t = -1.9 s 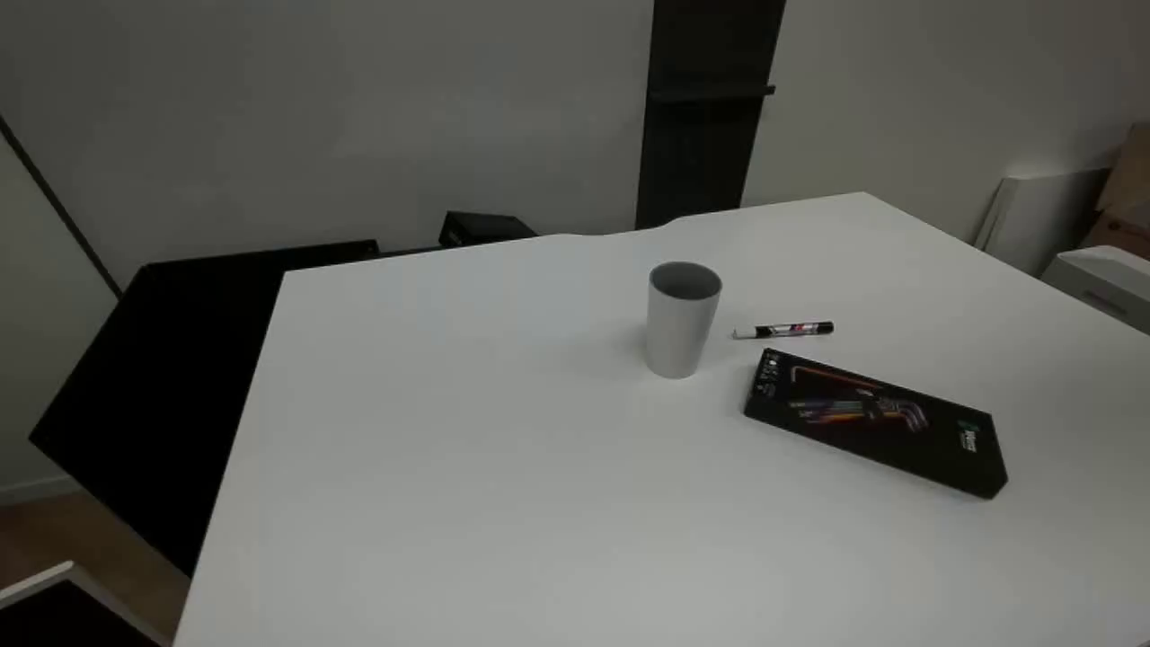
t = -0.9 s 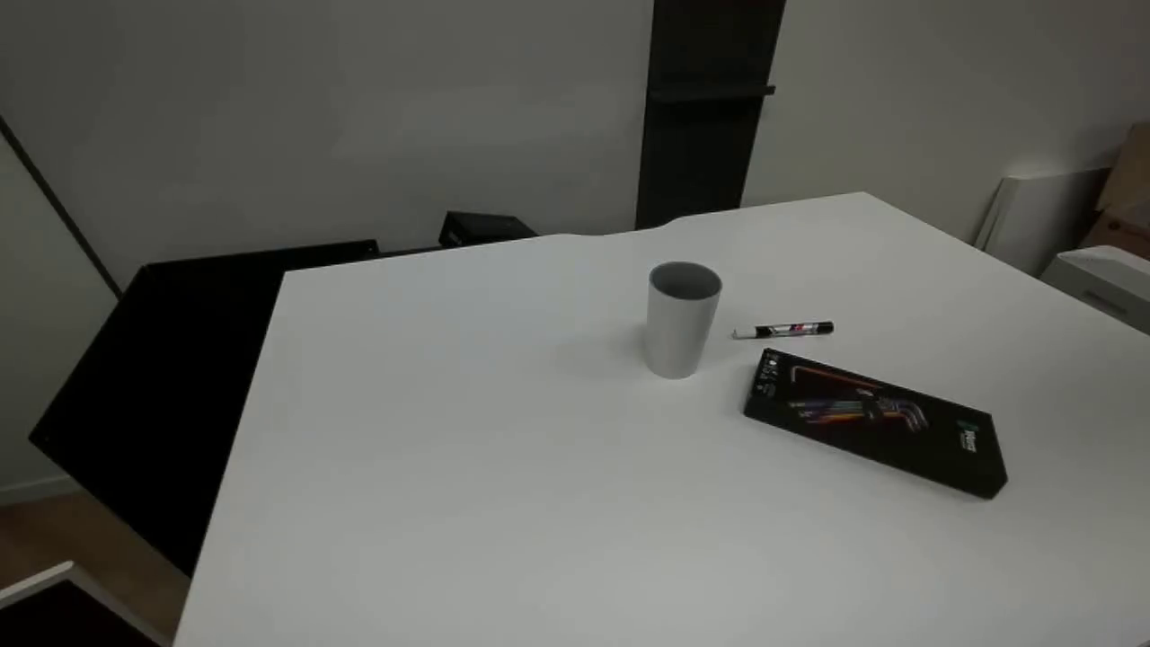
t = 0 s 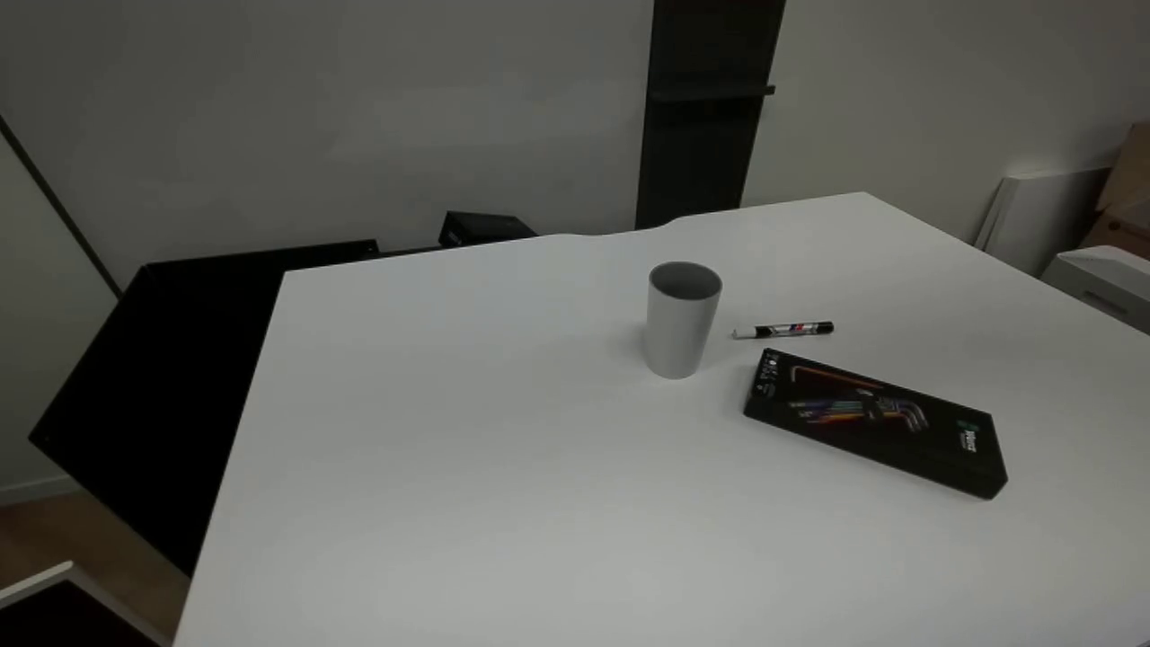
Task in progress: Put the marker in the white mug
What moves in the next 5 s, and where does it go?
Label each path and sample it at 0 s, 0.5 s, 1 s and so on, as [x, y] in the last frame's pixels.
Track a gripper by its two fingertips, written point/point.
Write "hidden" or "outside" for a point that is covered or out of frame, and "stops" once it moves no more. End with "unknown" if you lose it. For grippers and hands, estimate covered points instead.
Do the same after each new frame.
gripper: outside [1051, 31]/[1131, 27] [961, 41]/[1032, 56] [900, 39]/[957, 60] [900, 39]/[957, 61] [859, 63]/[906, 95] [801, 124]/[842, 163] [789, 175]/[828, 214] [789, 235]/[829, 273] [782, 251]/[820, 290] [781, 250]/[819, 288]

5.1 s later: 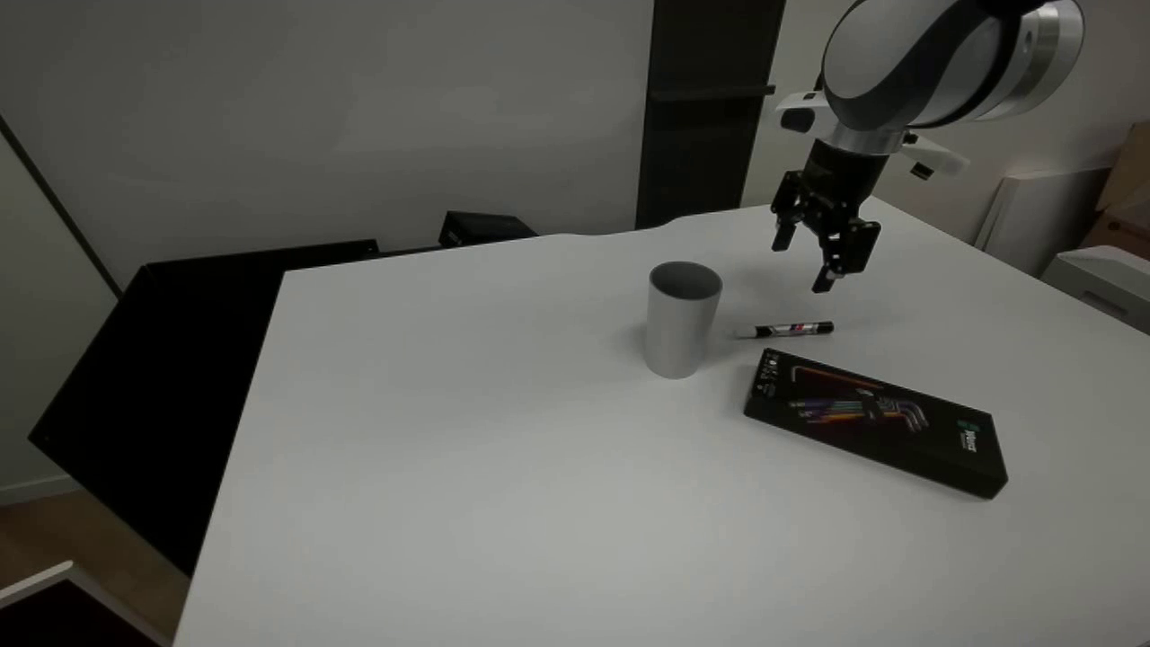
black and white marker: [783, 331] [783, 331] [783, 331] [783, 331] [783, 331] [783, 331] [783, 331] [783, 323] [788, 288] [779, 229] [757, 179]
gripper: [781, 250]/[819, 288] [776, 249]/[812, 288] [767, 268]/[801, 309] [762, 283]/[795, 324] [753, 298]/[785, 339] [742, 307]/[772, 348] [740, 316]/[761, 346] [751, 319]/[759, 333] [763, 300]/[771, 313] [752, 223]/[760, 235] [725, 167]/[732, 179]

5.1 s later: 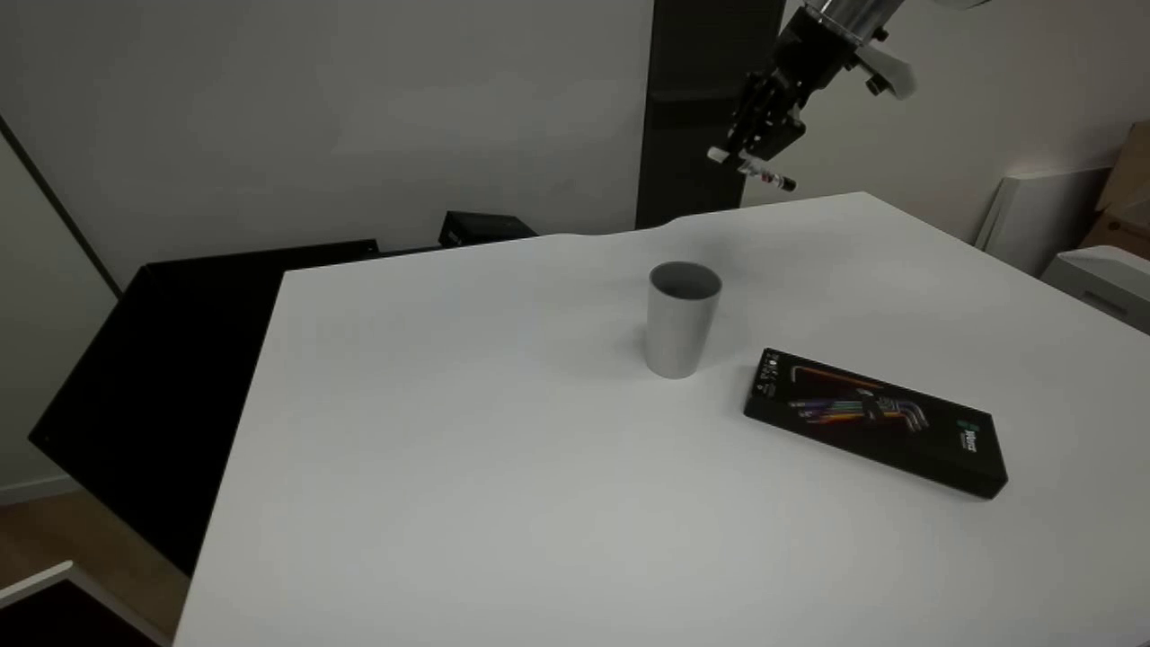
black and white marker: [751, 169] [741, 157] [729, 156] [715, 174] [695, 190] [682, 201] [679, 222] [675, 258] [668, 315] stops
gripper: [724, 160]/[730, 172] [717, 143]/[726, 153] [705, 133]/[720, 142] [695, 153]/[713, 159] [670, 172]/[688, 179] [664, 175]/[681, 185] [660, 198]/[677, 208] [661, 224]/[677, 233] [657, 218]/[688, 237] [656, 219]/[711, 249] [685, 162]/[752, 189]

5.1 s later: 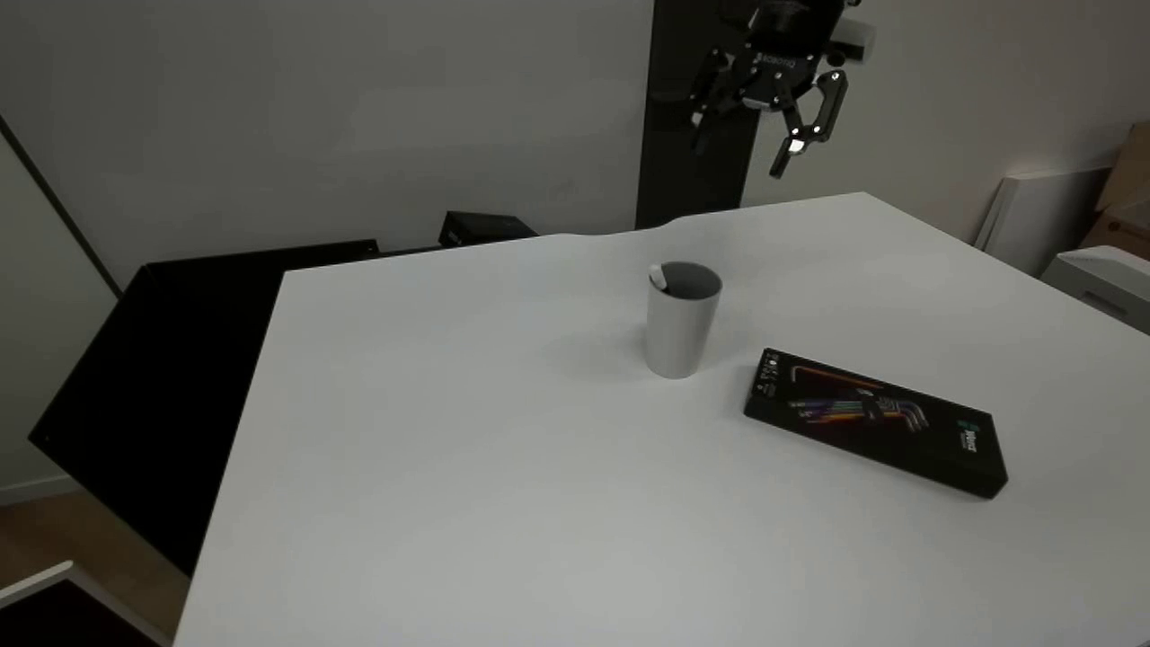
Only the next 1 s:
gripper: [699, 154]/[770, 178] [750, 139]/[834, 146] [746, 116]/[829, 112]

